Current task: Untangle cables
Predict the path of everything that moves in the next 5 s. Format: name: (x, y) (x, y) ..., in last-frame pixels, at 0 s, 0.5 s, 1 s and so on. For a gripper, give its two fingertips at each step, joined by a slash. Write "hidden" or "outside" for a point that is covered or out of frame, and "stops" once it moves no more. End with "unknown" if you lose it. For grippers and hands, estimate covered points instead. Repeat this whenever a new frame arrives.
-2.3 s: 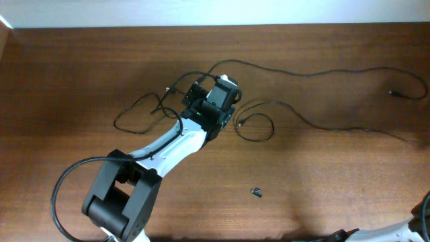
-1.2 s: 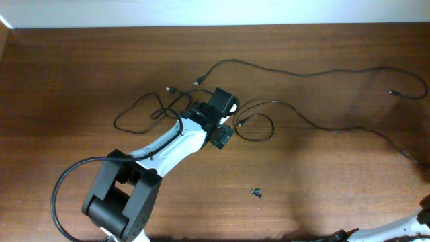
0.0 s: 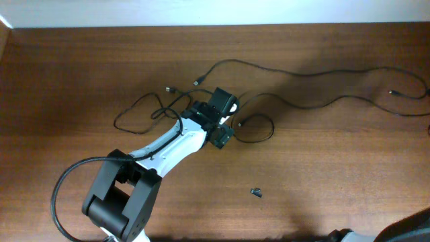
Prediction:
thin black cable: (157, 112) (157, 112) (159, 120) (149, 127) (139, 134) (129, 141) (128, 142) (126, 143) (126, 143) (125, 144) (162, 141)
robot's left gripper: (197, 114)/(221, 133) (191, 109)/(214, 130) (173, 106)/(200, 112) (172, 104)/(200, 107) (178, 104)/(178, 104) (125, 107)/(125, 107) (115, 110)/(120, 108) (108, 112)/(125, 106) (108, 112)/(124, 106) (116, 109)/(116, 109) (102, 95)/(102, 95)
robot's right gripper: outside (328, 79)/(358, 91) (296, 87)/(328, 92) (296, 88)/(329, 94) (307, 94)/(318, 96) (236, 124)/(244, 122) (179, 138)/(201, 123) (172, 140)/(195, 123) (167, 133)/(180, 122) (173, 132)/(173, 132) (215, 118)/(215, 118)

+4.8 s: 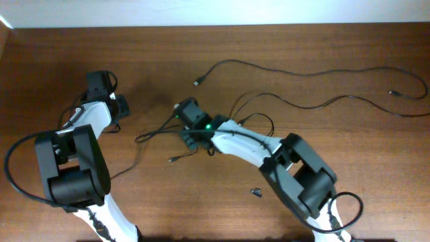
thin black cable: (137, 147) (200, 134) (263, 128) (303, 137) (326, 148) (326, 156) (325, 158) (323, 157) stops
robot's left gripper: (115, 110)/(115, 110) (90, 101)/(90, 101) (130, 117)/(130, 117) (170, 124)/(170, 124) (200, 139)/(200, 139) (212, 146)/(212, 146) (214, 140)/(214, 140) (210, 136)/(215, 135) (198, 140)/(225, 135) (174, 122)/(207, 121) (142, 112)/(178, 111)
robot's right gripper: (192, 130)/(192, 130) (281, 112)/(281, 112) (383, 125)/(383, 125) (416, 125)/(416, 125) outside outside outside outside outside outside (308, 106)/(346, 99)

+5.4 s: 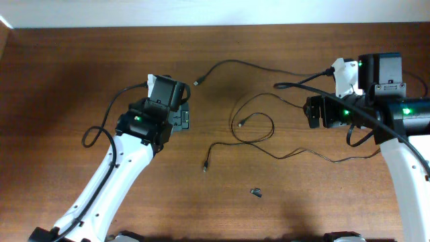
robot's left gripper: (142, 112)/(178, 111) (142, 112)/(178, 111) (137, 110)/(174, 108) (114, 118)/(154, 116) (120, 143)/(157, 144) stops
robot's right gripper: (305, 109)/(342, 102) (305, 109)/(342, 102) (305, 109)/(342, 102) (305, 109)/(341, 103) (305, 109)/(341, 103) (305, 109)/(341, 103) (305, 109)/(341, 103) (305, 109)/(341, 103) (293, 119)/(326, 110) (288, 158)/(320, 147) (293, 153)/(327, 141)

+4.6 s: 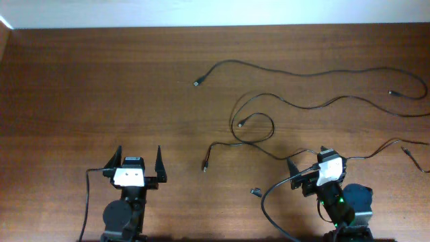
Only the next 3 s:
robot's right gripper: (288, 159)/(320, 148) (294, 152)/(328, 141) (303, 148)/(338, 142) stops

